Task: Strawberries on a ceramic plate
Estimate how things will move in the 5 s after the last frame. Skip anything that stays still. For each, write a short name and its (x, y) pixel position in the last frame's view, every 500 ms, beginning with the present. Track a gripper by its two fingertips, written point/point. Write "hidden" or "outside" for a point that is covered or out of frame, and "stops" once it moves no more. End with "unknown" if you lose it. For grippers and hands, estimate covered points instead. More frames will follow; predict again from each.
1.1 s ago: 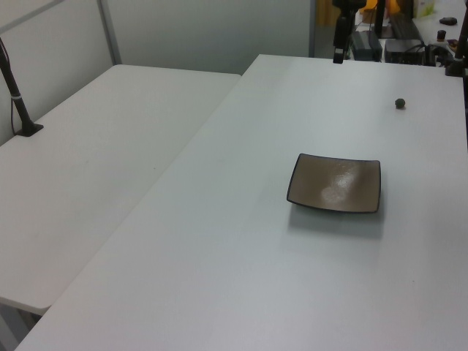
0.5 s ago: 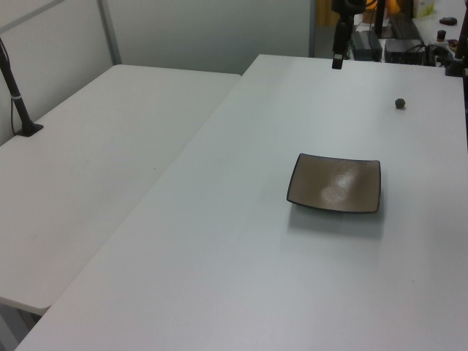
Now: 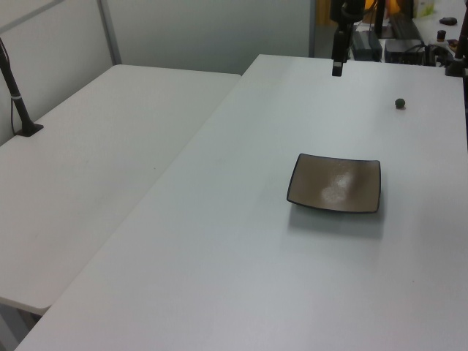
small red and green strawberry: (400, 104) (400, 104) (400, 104) (400, 104) (400, 104) (400, 104) (400, 104) (400, 104) (400, 103) (397, 100) (390, 87)
gripper: (343, 63)/(337, 76) (351, 57)/(353, 68) (358, 64)/(368, 76) (376, 68)/(388, 77) (379, 88)/(393, 97) (388, 89)/(403, 99) (392, 90)/(407, 100) (395, 97)/(406, 104) (398, 101)/(404, 105) (395, 99)/(401, 102) (392, 83)/(398, 86)

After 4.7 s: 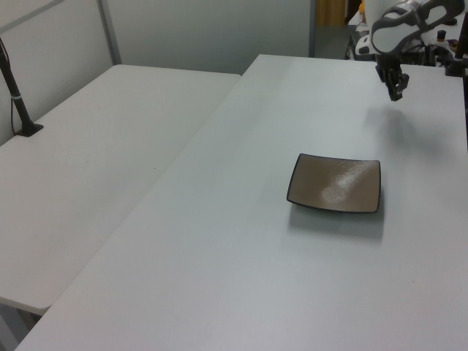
small red and green strawberry: (395, 96) (387, 82) (369, 82) (354, 100) (346, 131) (337, 163) (336, 174) (336, 183) stops
gripper: (393, 94)/(399, 97) (387, 80)/(393, 83) (369, 78)/(374, 82) (353, 98)/(357, 103) (349, 126)/(352, 132) (338, 159)/(340, 166) (335, 172)/(337, 180) (329, 155)/(333, 175) (341, 95)/(341, 115) (362, 56)/(355, 71) (347, 55)/(339, 68)

